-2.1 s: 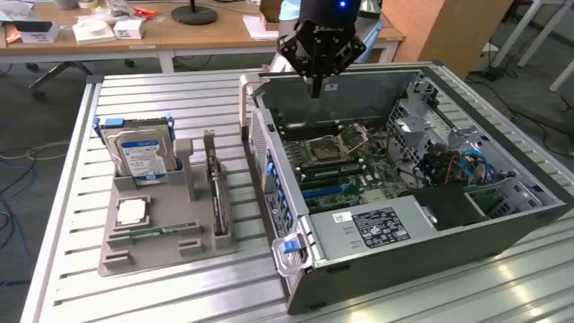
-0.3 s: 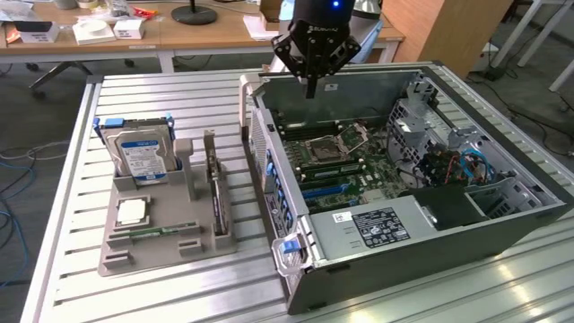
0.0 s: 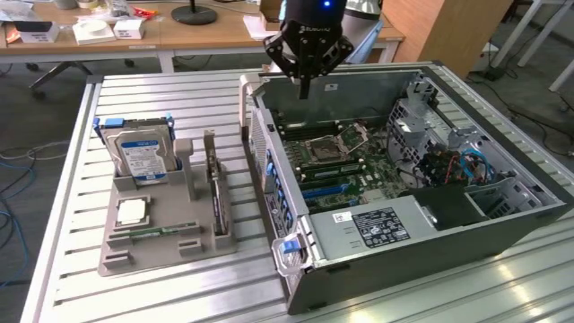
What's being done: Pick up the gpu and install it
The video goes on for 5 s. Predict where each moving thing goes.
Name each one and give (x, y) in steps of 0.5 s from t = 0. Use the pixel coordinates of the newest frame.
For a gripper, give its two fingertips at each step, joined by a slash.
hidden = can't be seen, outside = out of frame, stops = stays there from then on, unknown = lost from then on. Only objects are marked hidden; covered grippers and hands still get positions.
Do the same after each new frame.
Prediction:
black two-finger gripper: (301, 98)/(306, 98) (290, 98)/(294, 98) (279, 99)/(283, 99) (268, 100)/(273, 100) (257, 102)/(262, 102) (245, 103)/(250, 103) (231, 104)/(237, 104) (221, 105)/(226, 105) (214, 106)/(219, 106) (209, 107)/(215, 107) (209, 110)/(214, 109)

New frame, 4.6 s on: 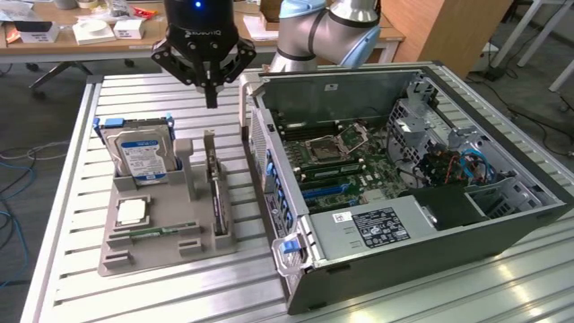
black two-finger gripper: (209, 107)/(214, 107) (209, 111)/(214, 110) (209, 116)/(214, 115) (208, 121)/(213, 121) (206, 127)/(212, 127) (205, 132)/(211, 131) (202, 133)/(208, 132) (198, 134)/(206, 133) (195, 134)/(209, 132) (192, 134)/(212, 132) (188, 134)/(215, 131)

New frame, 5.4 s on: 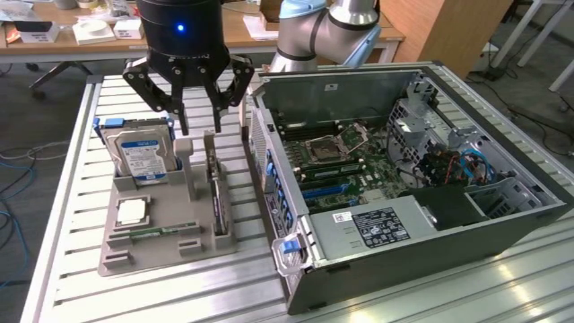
black two-finger gripper: (186, 134)/(218, 131) (186, 134)/(218, 131) (186, 134)/(218, 131) (186, 134)/(218, 131) (186, 135)/(218, 132) (186, 136)/(218, 134) (186, 138)/(218, 135) (186, 139)/(219, 136) (187, 142)/(219, 139) (188, 146)/(219, 143) (189, 150)/(219, 147)

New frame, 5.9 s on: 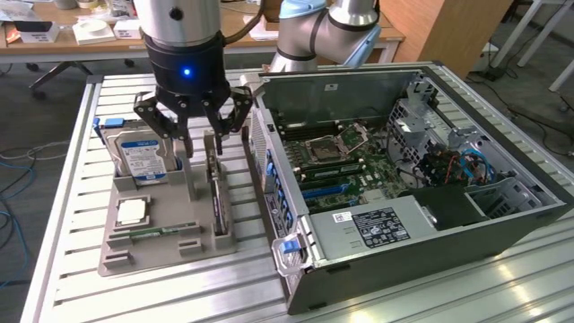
black two-finger gripper: (190, 157)/(220, 154) (191, 161)/(220, 158) (191, 164)/(221, 162) (193, 169)/(222, 166) (194, 171)/(223, 168) (194, 171)/(223, 169) (195, 172)/(224, 169) (196, 173)/(224, 170) (196, 174)/(225, 172) (197, 177)/(225, 174) (197, 180)/(225, 178)

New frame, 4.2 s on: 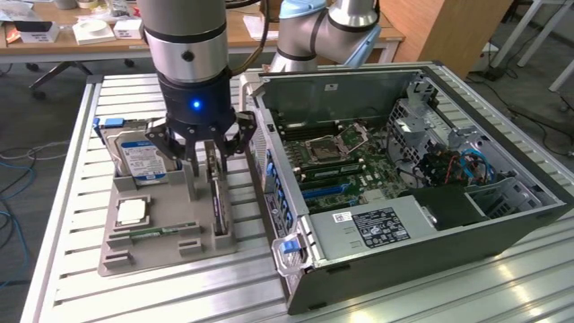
black two-finger gripper: (196, 175)/(225, 172) (197, 178)/(225, 176) (197, 182)/(225, 179) (198, 184)/(226, 181) (198, 185)/(226, 183) (198, 186)/(226, 184) (199, 187)/(226, 185) (199, 188)/(227, 186) stops

